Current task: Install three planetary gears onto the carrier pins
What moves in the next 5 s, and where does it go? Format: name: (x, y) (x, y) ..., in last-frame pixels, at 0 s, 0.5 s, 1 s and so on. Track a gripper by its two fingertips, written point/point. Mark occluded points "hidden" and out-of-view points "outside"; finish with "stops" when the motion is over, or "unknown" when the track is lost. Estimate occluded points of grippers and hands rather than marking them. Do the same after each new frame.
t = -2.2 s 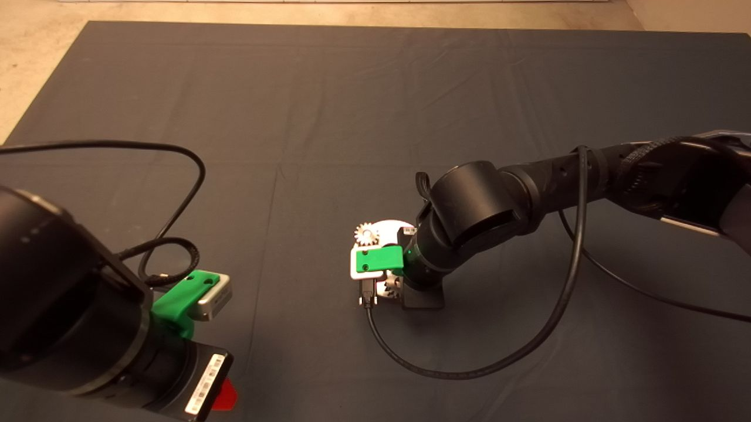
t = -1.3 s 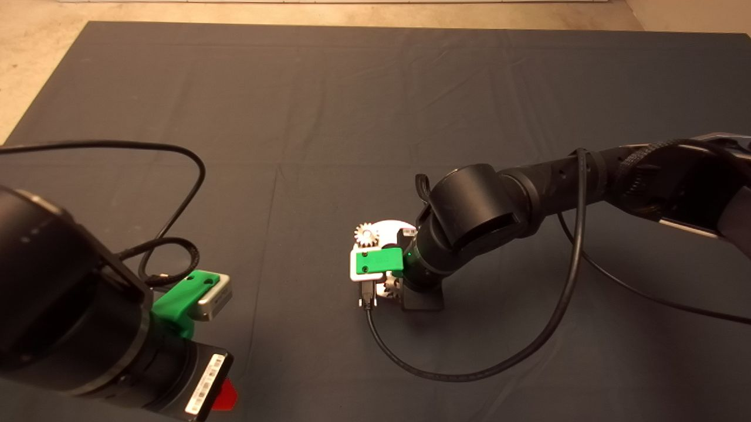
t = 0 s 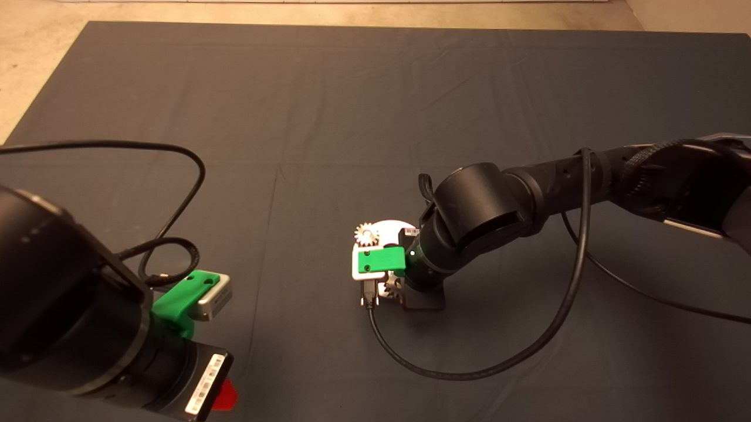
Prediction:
white planetary gear: (393, 284) (392, 284) (393, 287) (393, 286) (395, 284) (402, 290) (407, 299) (401, 290) (397, 287) (393, 282) (392, 281)
robot's right gripper: (403, 297)/(402, 275) (402, 298)/(400, 276) (403, 301)/(400, 279) (404, 300)/(401, 278) (404, 293)/(401, 272) (410, 302)/(405, 279) (414, 310)/(408, 286) (408, 298)/(402, 275) (404, 294)/(400, 271) (400, 288)/(397, 266) (400, 290)/(396, 268)

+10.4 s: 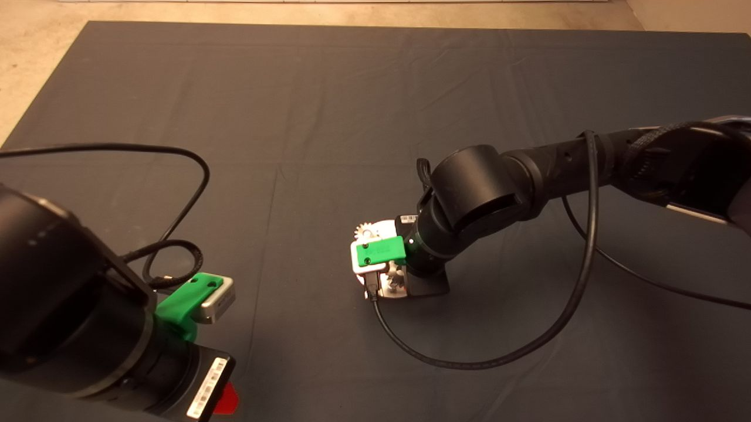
robot's right gripper: (404, 283)/(400, 261) (404, 283)/(400, 262) (403, 284)/(400, 262) (403, 287)/(399, 265) (401, 291)/(397, 269) (398, 293)/(394, 271) (398, 294)/(394, 272) (399, 294)/(395, 272) (401, 293)/(397, 271) (401, 298)/(397, 276) (401, 300)/(397, 278)

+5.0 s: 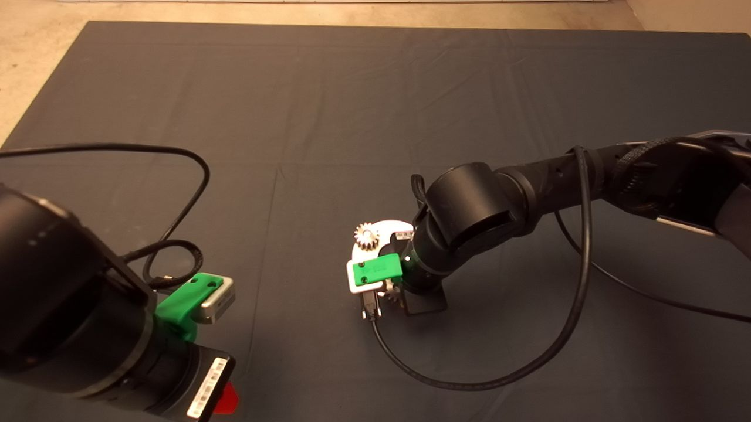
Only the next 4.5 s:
robot's right gripper: (401, 300)/(397, 278) (401, 301)/(397, 279) (401, 299)/(397, 277) (400, 295)/(396, 274) (400, 294)/(395, 272) (397, 286)/(392, 264) (396, 283)/(392, 262) (397, 284)/(392, 263) stops

